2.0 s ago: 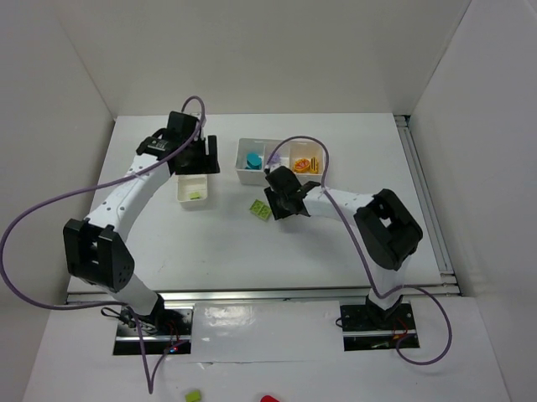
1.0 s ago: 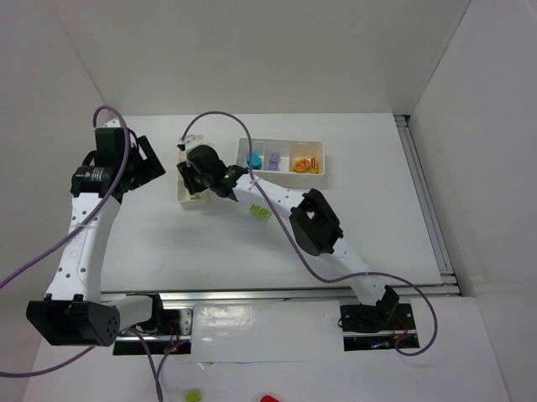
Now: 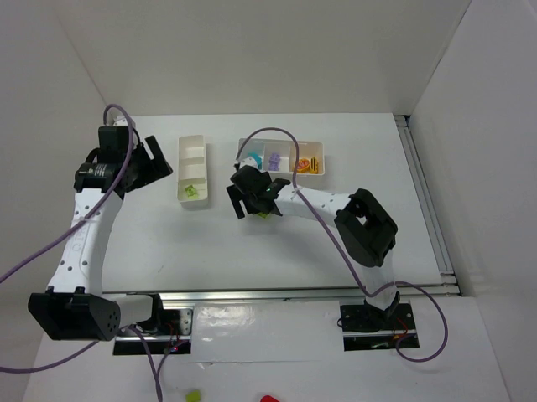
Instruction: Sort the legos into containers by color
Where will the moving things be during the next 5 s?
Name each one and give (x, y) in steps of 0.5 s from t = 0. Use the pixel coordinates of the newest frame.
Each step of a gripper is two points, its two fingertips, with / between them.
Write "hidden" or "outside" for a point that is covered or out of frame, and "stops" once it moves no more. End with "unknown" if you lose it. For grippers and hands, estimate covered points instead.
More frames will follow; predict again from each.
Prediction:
lime green lego brick: (264, 213) (272, 208) (273, 208) hidden hidden (200, 189) (200, 189) hidden hidden (200, 189) (200, 189)
lime green lego brick: hidden (257, 207) (257, 207) (251, 205) (251, 202) (251, 202) (251, 202) (251, 202) (248, 201) (207, 191) (189, 189)
robot's left gripper: (145, 180)/(170, 169) (165, 183)/(190, 176) (172, 185)/(197, 179) (166, 181)/(191, 174) (153, 181)/(177, 169) (152, 187)/(176, 174) (213, 199)/(237, 199) (239, 207)/(262, 211) (245, 202)/(253, 203) (202, 179)/(211, 178) (180, 191)/(206, 186)
robot's right gripper: (242, 210)/(265, 200) (274, 214)/(294, 214) (264, 205)/(284, 209) (261, 211)/(271, 211) (196, 179)/(205, 177) (189, 183)/(208, 178) (289, 192)/(308, 194) (306, 204)/(328, 210) stops

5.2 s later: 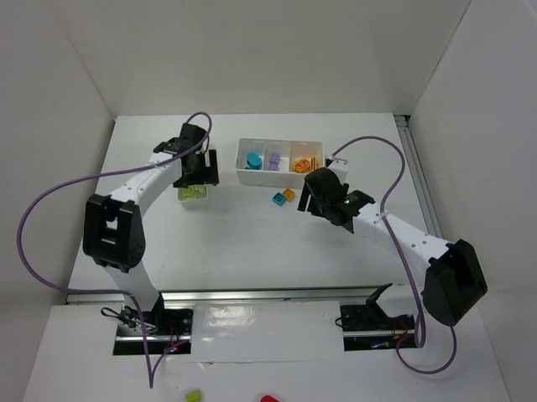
teal square lego brick: (279, 199) (279, 199) (273, 203) (264, 209) (231, 201) (202, 190) (212, 173) (240, 156) (245, 161) stops
orange square lego brick: (289, 194) (289, 194) (289, 194) (289, 194) (289, 196) hidden hidden hidden hidden (311, 165) (312, 166)
robot's left gripper: (189, 186)/(215, 184) (257, 210)/(278, 220) (267, 197)/(284, 206) (271, 199)/(277, 202) (228, 196)/(236, 197) (188, 190)/(196, 189) (210, 171)/(217, 171) (242, 152)/(248, 152) (237, 149)/(259, 147) (227, 145)/(250, 144) (208, 163)/(233, 162)
robot's right gripper: (304, 203)/(326, 208) (315, 198)/(336, 206) (320, 198)/(341, 207) (318, 200)/(339, 209) (293, 214)/(315, 213) (284, 200)/(305, 195) (287, 194)/(297, 192) (290, 178)/(299, 176) (309, 150)/(319, 151) stops

